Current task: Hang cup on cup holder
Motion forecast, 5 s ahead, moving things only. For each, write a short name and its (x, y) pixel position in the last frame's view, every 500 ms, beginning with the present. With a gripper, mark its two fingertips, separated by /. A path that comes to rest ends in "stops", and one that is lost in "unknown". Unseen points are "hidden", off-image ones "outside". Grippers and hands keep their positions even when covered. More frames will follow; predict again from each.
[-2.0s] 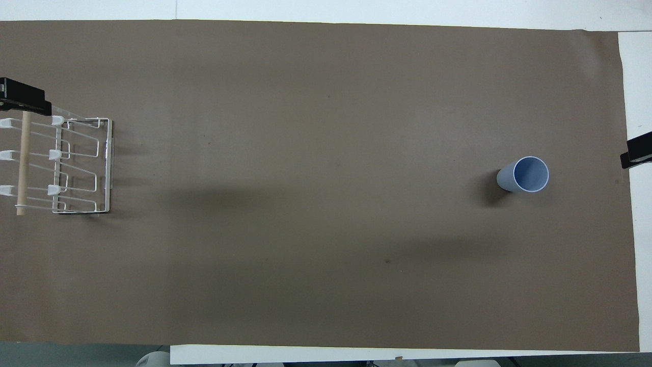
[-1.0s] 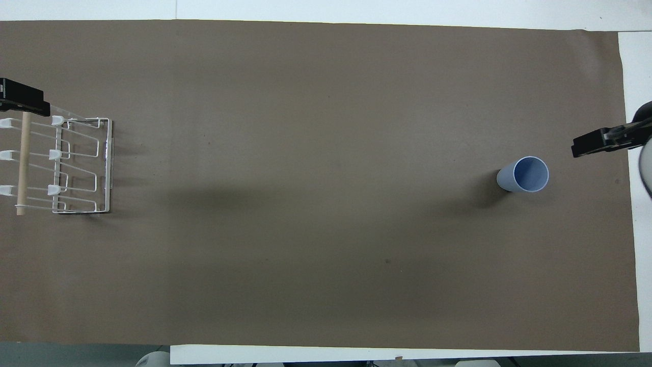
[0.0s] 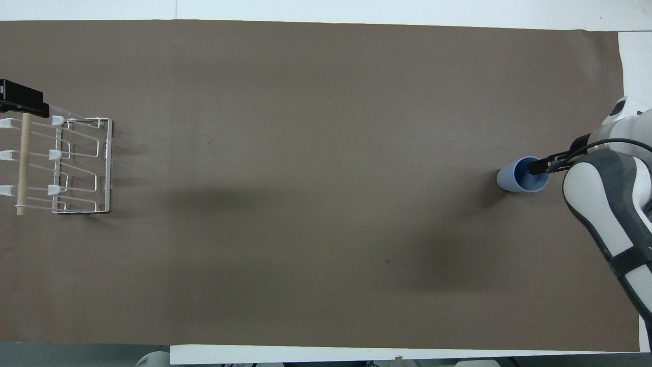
blue plastic cup: (524, 174) (524, 174) (524, 174) (500, 164) (433, 152) (338, 154) (272, 160) (255, 164) (257, 163) (259, 162) (263, 160)
robot's left gripper: (35, 110)/outside (35, 110)/outside (35, 111)/outside (36, 114)/outside (41, 112)/outside (53, 107)/(1, 131) (138, 92)/(105, 138) (197, 95)/(186, 152) (241, 130)/(236, 186) (246, 133)/(244, 187) (252, 141)/(251, 183)
robot's right gripper: (562, 161)/(530, 168) (551, 164)/(527, 170) (538, 170)/(536, 170) (533, 161)/(531, 161) (450, 151)/(449, 151) (360, 158)/(359, 157) (287, 169)/(285, 168) (281, 172)/(279, 171) (283, 172)/(281, 171) stops

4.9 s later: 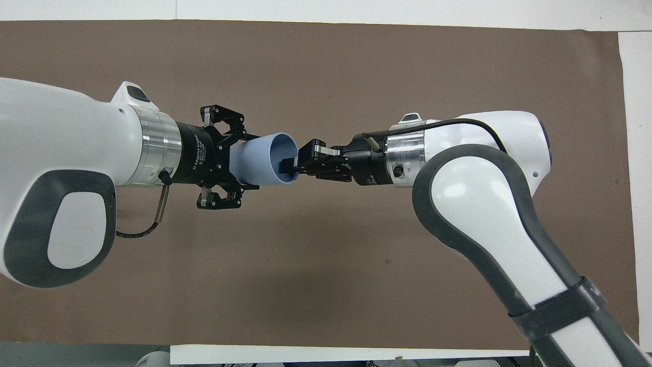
blue plastic cup: (263, 160) (260, 158) (216, 156) (122, 144) (16, 130) hidden (23, 95) (27, 93) (28, 92) (28, 92) hidden
robot's left gripper: (252, 141)/(251, 183) (250, 138)/(249, 181) (208, 139)/(207, 180) (90, 124)/(85, 163) outside outside (24, 85)/outside (29, 83)/(1, 109) (31, 82)/(2, 107) (32, 83)/(3, 108) (36, 84)/(3, 115)
robot's right gripper: (286, 168)/(284, 167) (288, 170)/(280, 166) (359, 143)/(326, 135) (434, 130)/(397, 129) (573, 138)/(523, 142) (646, 142)/(588, 141) outside/(599, 147) stops

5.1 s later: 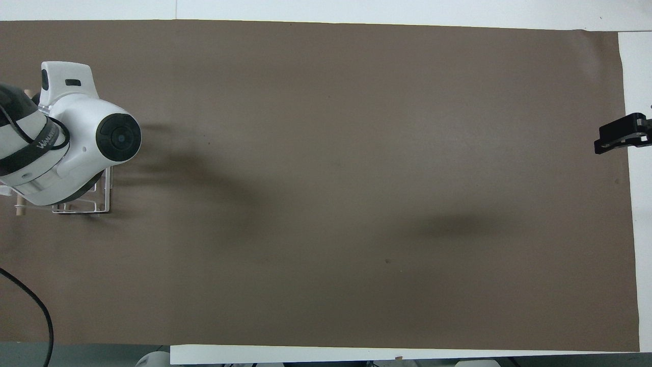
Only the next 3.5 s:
robot's left gripper: (37, 84)/(2, 116) (33, 73)/outside (42, 76)/outside (69, 116)/(14, 125) (55, 112)/outside (36, 103)/outside (49, 111)/outside (44, 111)/outside

